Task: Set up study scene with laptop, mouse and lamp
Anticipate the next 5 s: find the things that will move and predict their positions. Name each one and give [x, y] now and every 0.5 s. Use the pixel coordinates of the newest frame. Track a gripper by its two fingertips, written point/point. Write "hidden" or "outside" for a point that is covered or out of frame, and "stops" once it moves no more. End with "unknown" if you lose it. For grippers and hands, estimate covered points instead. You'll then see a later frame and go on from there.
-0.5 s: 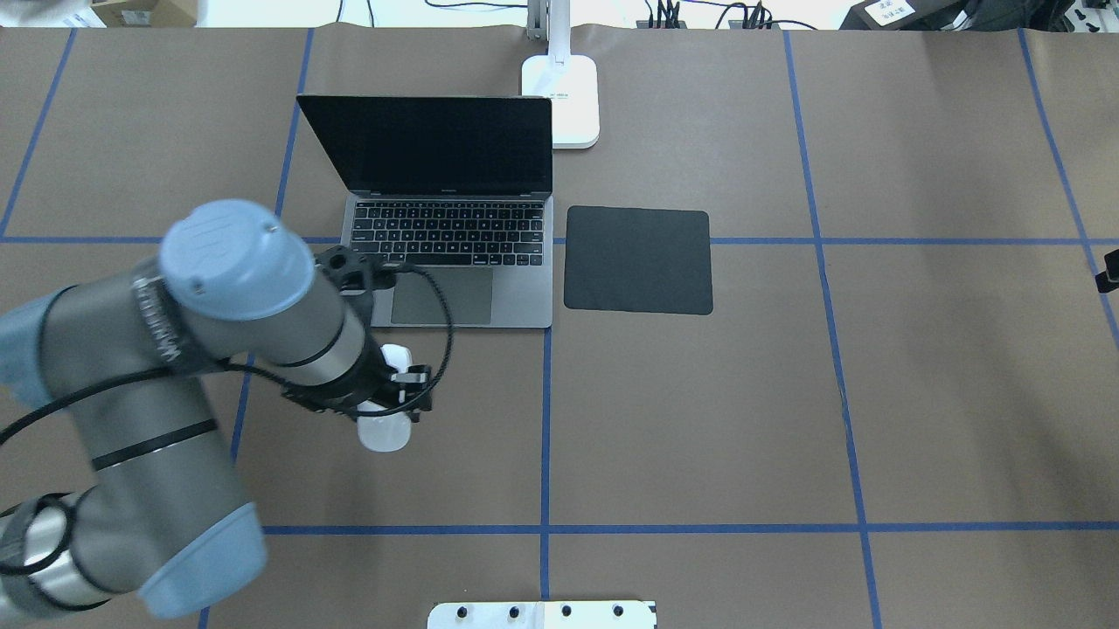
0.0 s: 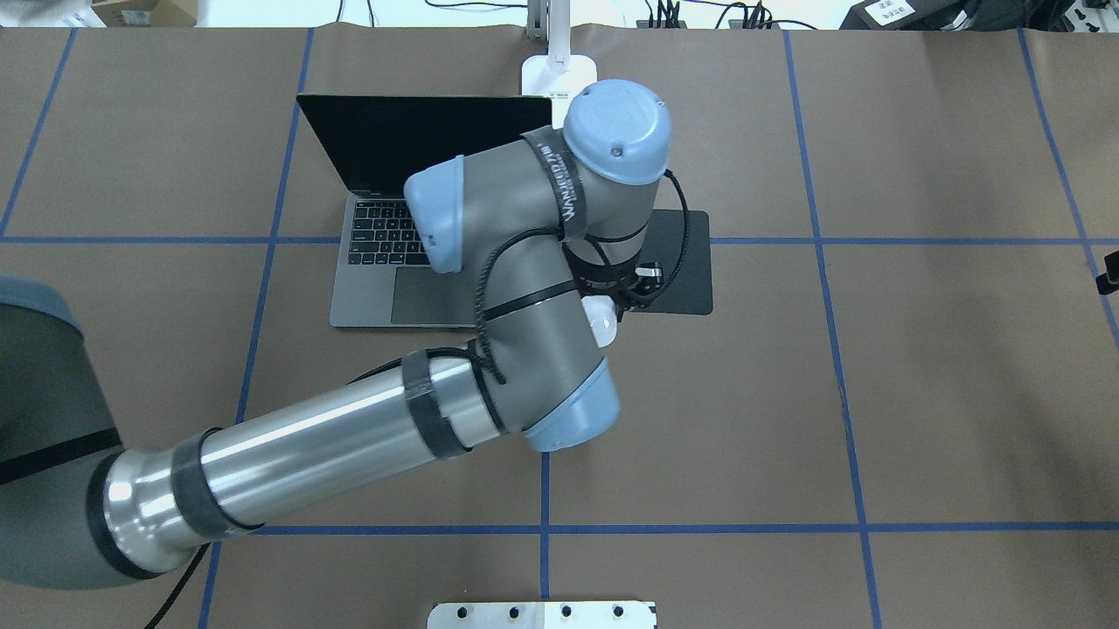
white computer mouse: [593, 297] hidden hidden hidden [601, 252] stops
left gripper: [565, 294]/[621, 294] [571, 274]/[623, 274] [578, 254]/[626, 254] [567, 244]/[623, 244] [552, 237]/[619, 237] outside outside outside outside outside outside

